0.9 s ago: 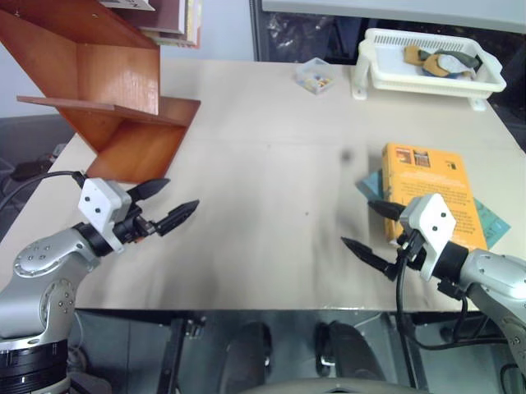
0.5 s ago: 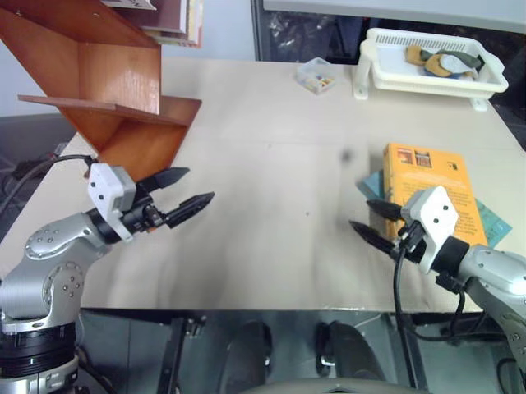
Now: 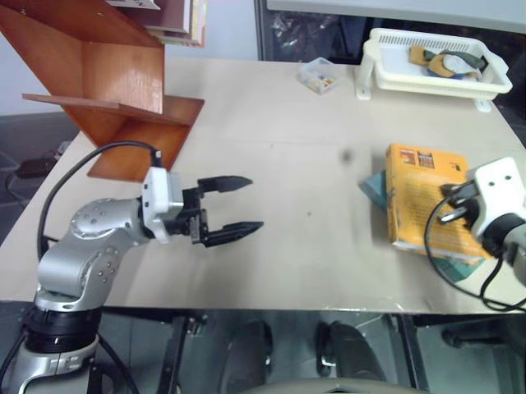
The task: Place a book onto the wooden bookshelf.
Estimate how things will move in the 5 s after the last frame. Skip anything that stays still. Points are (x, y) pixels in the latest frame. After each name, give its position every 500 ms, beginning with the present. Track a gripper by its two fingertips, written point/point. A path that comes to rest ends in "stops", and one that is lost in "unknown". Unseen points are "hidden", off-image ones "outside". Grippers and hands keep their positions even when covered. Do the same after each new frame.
yellow book: (431, 199) (431, 199) (422, 200) (386, 190) (364, 185) (361, 184) (352, 180) (352, 180) (352, 180) (353, 181) (361, 190)
teal book: (435, 206) (435, 206) (429, 207) (396, 203) (377, 200) stops
left gripper: (252, 181)/(264, 223) (279, 185)/(282, 235) (273, 191)/(279, 240) (271, 191)/(279, 239) (270, 189)/(279, 237) (264, 187)/(275, 232) (243, 185)/(259, 223) (235, 169)/(257, 187) (292, 154)/(297, 152) (317, 181)/(325, 173) (319, 202)/(328, 188)
right gripper: (441, 188)/(444, 196) (501, 190)/(502, 198) (477, 209)/(478, 213) (432, 198)/(434, 202) (409, 192)/(411, 196) (413, 181)/(415, 189) (396, 173)/(393, 184) (434, 175)/(409, 190) (390, 193)/(355, 226) (393, 180)/(353, 212) (402, 180)/(360, 211)

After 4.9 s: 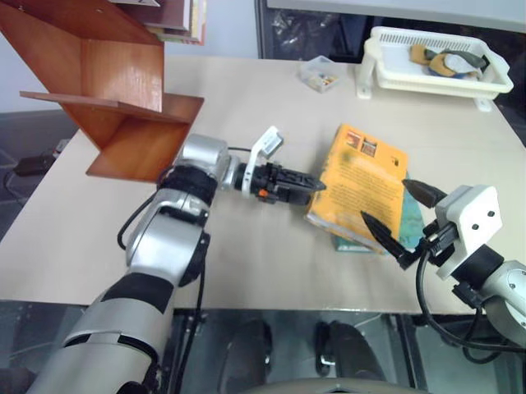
yellow book: (360, 188) (366, 197) (368, 196) (370, 196) (352, 170) (306, 107) (210, 65) (105, 75) (95, 85) (88, 92) (87, 94)
left gripper: (317, 199)/(326, 187) (325, 210)/(335, 192) (331, 205)/(340, 191) (336, 201)/(344, 190) (320, 177)/(327, 173) (274, 122)/(280, 129) (172, 66)/(178, 84) (72, 62)/(77, 83) (56, 52)/(68, 90) (35, 41)/(57, 77) (131, 117)/(145, 129)
right gripper: (402, 181)/(360, 211) (403, 180)/(362, 211) (415, 196)/(373, 228) (428, 212)/(384, 245) (421, 210)/(380, 244) (394, 192)/(359, 227) (362, 172)/(335, 211) (335, 158)/(314, 200) (325, 148)/(303, 192) (321, 146)/(300, 191) (330, 158)/(309, 200)

